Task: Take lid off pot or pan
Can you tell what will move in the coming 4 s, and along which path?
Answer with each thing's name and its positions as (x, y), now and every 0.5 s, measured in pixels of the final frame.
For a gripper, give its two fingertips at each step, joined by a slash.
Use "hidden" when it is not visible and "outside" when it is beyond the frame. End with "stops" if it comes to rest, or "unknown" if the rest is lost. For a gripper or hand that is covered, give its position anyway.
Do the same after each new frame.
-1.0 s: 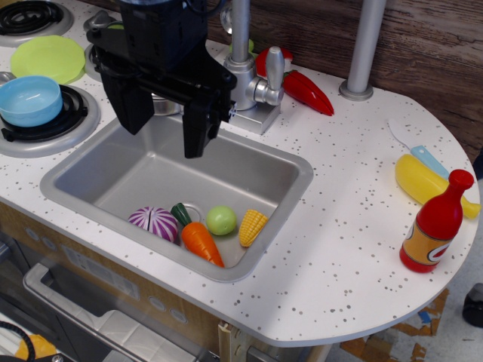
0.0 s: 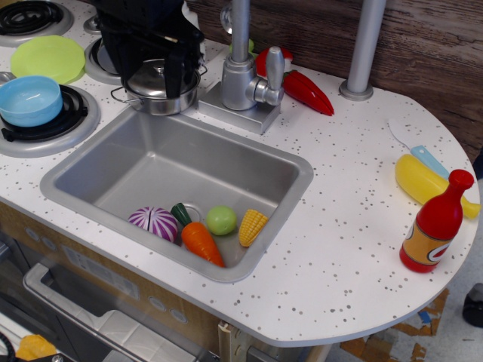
steel pot lid: (160, 78) (160, 78) (160, 78) (160, 78) (161, 77) (151, 78) (138, 77) (151, 130) (160, 163)
black robot gripper: (127, 83)/(173, 98) (134, 71)/(165, 83) (143, 66)/(165, 78) (153, 69)/(167, 76) (155, 66)/(168, 72) (148, 64)/(160, 69) (136, 57)/(152, 64) (144, 114)/(160, 119) (152, 149)/(165, 153)

